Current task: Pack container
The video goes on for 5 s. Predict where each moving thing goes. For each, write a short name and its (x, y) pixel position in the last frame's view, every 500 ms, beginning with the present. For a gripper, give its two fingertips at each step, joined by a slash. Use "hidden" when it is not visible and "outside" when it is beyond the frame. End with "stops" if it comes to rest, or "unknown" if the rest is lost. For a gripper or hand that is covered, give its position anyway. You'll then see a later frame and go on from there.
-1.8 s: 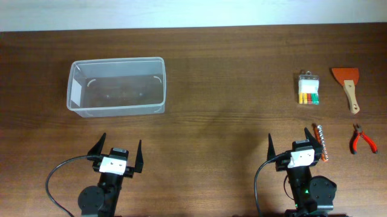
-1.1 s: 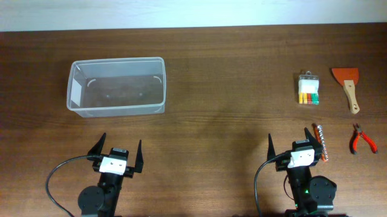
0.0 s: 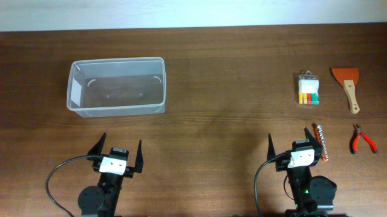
left gripper: (105, 133)/(140, 140) (105, 133)/(140, 140) (105, 133)/(140, 140) (105, 133)/(140, 140) (105, 133)/(140, 140) (105, 133)/(140, 140) (105, 132)/(141, 139) (106, 126)/(139, 134) (101, 106)/(119, 112) (96, 86)/(99, 91) (100, 84)/(100, 89)
right gripper: (270, 134)/(305, 128) (270, 134)/(305, 128) (268, 134)/(305, 128) (249, 144)/(279, 127) (261, 120)/(269, 103) (251, 113)/(244, 94) (214, 125)/(206, 104) (210, 120)/(203, 101) (201, 113)/(196, 94) (192, 105)/(188, 88) (178, 94)/(174, 77)

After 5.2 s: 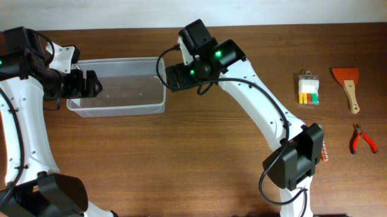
clear plastic bin: (117, 87) (117, 87) (117, 87) (117, 87) (117, 87) (117, 87) (117, 87) (119, 87) (124, 87) (129, 93) (157, 88)
left gripper: (102, 86)/(102, 90) (102, 88)/(102, 92) (104, 93)/(104, 98) (104, 93)/(104, 98) (104, 93)/(104, 98) (103, 92)/(103, 96) stops
right gripper: (172, 90)/(168, 74) (155, 100)/(150, 85) (156, 97)/(152, 81) (164, 92)/(162, 77) (165, 89)/(163, 74) (158, 95)/(155, 80) (160, 101)/(157, 87) (164, 98)/(162, 86) (166, 95)/(164, 84) (171, 95)/(169, 84) (199, 90)/(198, 81)

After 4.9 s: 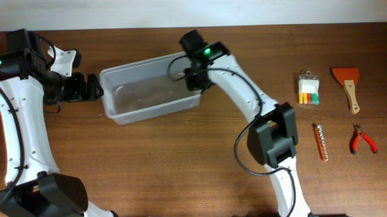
clear plastic bin: (151, 88) (182, 90) (199, 95) (201, 105) (199, 111) (197, 112) (194, 110) stops
right gripper: (193, 89)/(191, 80) (225, 91)/(224, 83) (243, 93)/(242, 85) (246, 102)/(245, 94) (246, 113)/(245, 105) (244, 117)/(243, 109) (242, 118)/(241, 110) (241, 119)/(240, 111) (242, 121)/(241, 113) (241, 122)/(241, 113) (240, 122)/(239, 109)

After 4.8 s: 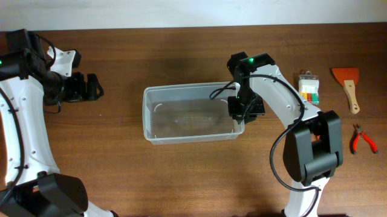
right gripper: (240, 122)/(239, 111) (240, 121)/(239, 106) (245, 110)/(244, 91) (254, 91)/(252, 70) (277, 74)/(276, 52) (311, 62)/(311, 39) (317, 62)/(322, 46) (301, 77)/(318, 75) (301, 81)/(319, 80) stops

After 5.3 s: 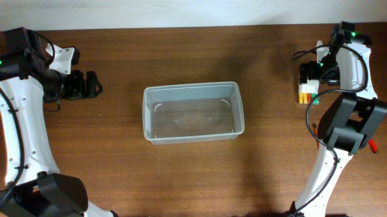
right gripper: (302, 84)/(320, 83) (301, 85)/(320, 84) (299, 88)/(320, 86) (299, 89)/(320, 87) (297, 91)/(320, 89) (295, 91)/(320, 89) (294, 91)/(321, 89) (293, 91)/(321, 88) (294, 90)/(321, 88) (297, 88)/(319, 86) (299, 85)/(319, 83)

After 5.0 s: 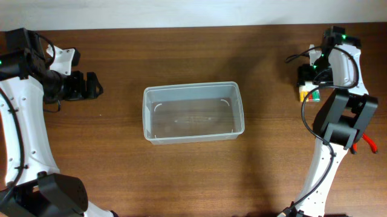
clear pack of coloured pieces: (310, 86) (310, 78) (296, 63) (253, 64) (211, 79) (174, 108) (165, 112) stops
right gripper: (299, 85)/(319, 83) (300, 78)/(320, 76) (285, 65)/(306, 61) (244, 69)/(262, 59) (206, 86)/(219, 72) (189, 113)/(183, 100) (207, 105)/(200, 91) (288, 67)/(286, 48) (364, 92)/(366, 75) (360, 105)/(359, 92) (340, 115)/(343, 96)

